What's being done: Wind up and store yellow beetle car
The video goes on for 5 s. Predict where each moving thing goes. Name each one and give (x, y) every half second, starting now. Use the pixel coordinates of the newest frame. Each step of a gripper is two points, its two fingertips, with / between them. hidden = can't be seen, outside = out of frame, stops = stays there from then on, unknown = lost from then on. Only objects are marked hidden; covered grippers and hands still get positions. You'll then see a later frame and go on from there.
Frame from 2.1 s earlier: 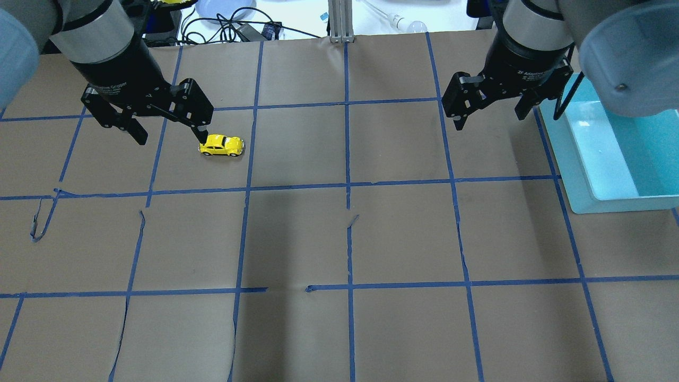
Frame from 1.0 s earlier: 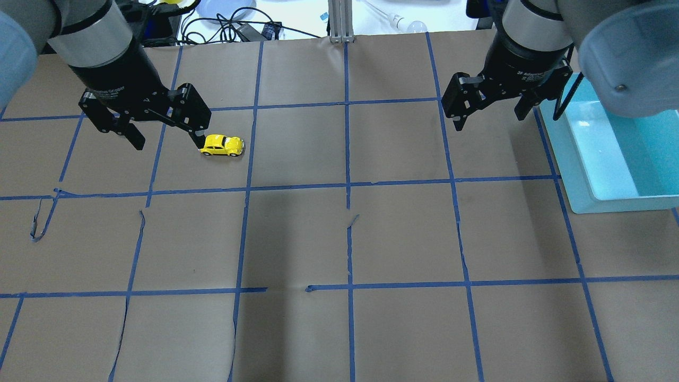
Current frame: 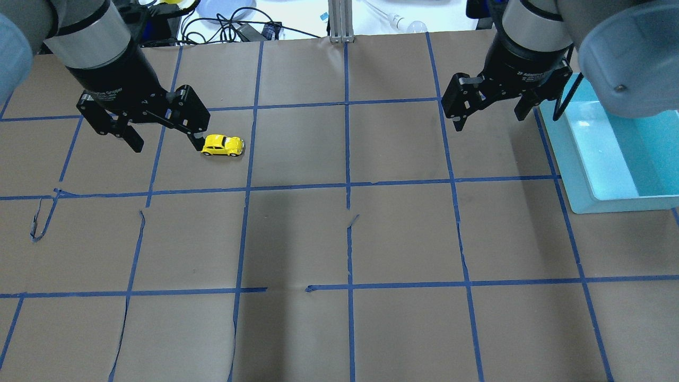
robot's left gripper: (143, 148)/(199, 146) (144, 148)/(199, 145) (147, 145)/(202, 142) (158, 128)/(209, 114) (160, 127)/(198, 96) (182, 153)/(202, 118) (195, 156)/(205, 123) (207, 159)/(211, 128) (213, 160)/(215, 130) (216, 159)/(217, 135) (219, 150)/(219, 135)

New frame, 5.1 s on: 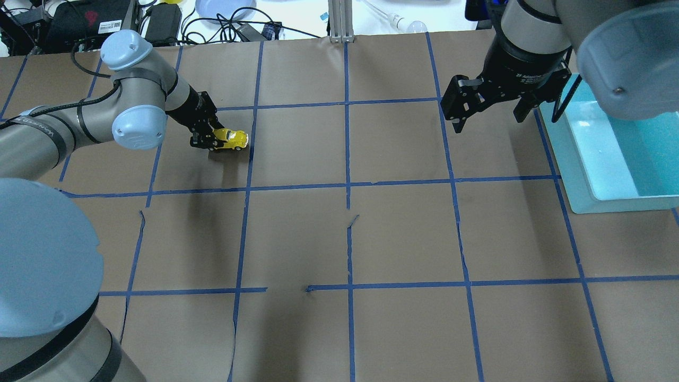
yellow beetle toy car: (227, 139) (255, 132) (269, 131) (260, 133) (250, 136) (236, 138) (214, 140) (188, 144) (197, 147) (238, 150) (434, 156)
robot's left gripper: (222, 145)/(223, 131) (259, 134)/(259, 119) (267, 139)/(267, 125) (259, 143)/(260, 129) (246, 142)/(246, 128) (231, 144)/(231, 130) (208, 146)/(209, 132) (183, 151)/(184, 136) (153, 153)/(155, 138) (147, 141)/(149, 108) (120, 115)/(142, 82)

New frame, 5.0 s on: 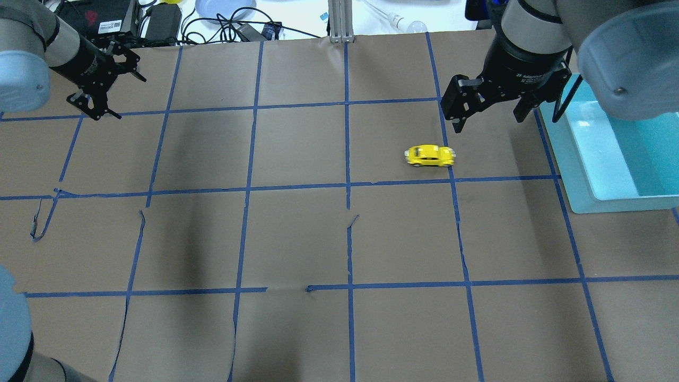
yellow beetle toy car: (430, 156) (515, 166) (509, 168) stops
robot's left gripper: (121, 116)/(143, 82) (96, 78)/(141, 53) (91, 64)/(145, 45) (157, 85)/(211, 73) (187, 119)/(239, 116) (157, 123)/(210, 117) (143, 130)/(197, 122) (143, 133)/(197, 126) stops
robot's right gripper: (458, 127)/(514, 118) (458, 128)/(514, 119) (459, 126)/(515, 117) (467, 118)/(523, 115) (462, 92)/(510, 109) (478, 105)/(512, 134) (500, 128)/(524, 160) (519, 134)/(539, 165) (513, 139)/(531, 169) (505, 147)/(522, 175) (501, 162)/(511, 179)

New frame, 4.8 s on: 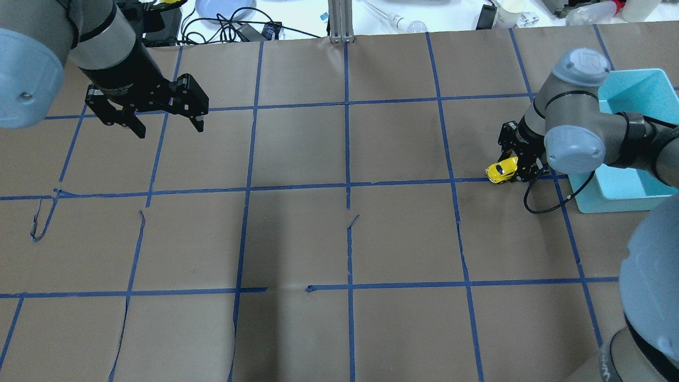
yellow beetle toy car: (508, 168) (507, 162) (524, 137) (597, 110) (637, 117) (629, 131) (614, 157) (619, 163) stops
robot's right gripper: (503, 161)/(514, 179) (501, 159)/(510, 174) (519, 128)/(531, 144) (590, 102)/(605, 118) (632, 111)/(647, 126) (624, 119)/(637, 134) (616, 124)/(631, 142) (622, 106)/(643, 131) (584, 64)/(618, 96) (456, 59)/(504, 78) (437, 85)/(496, 82)

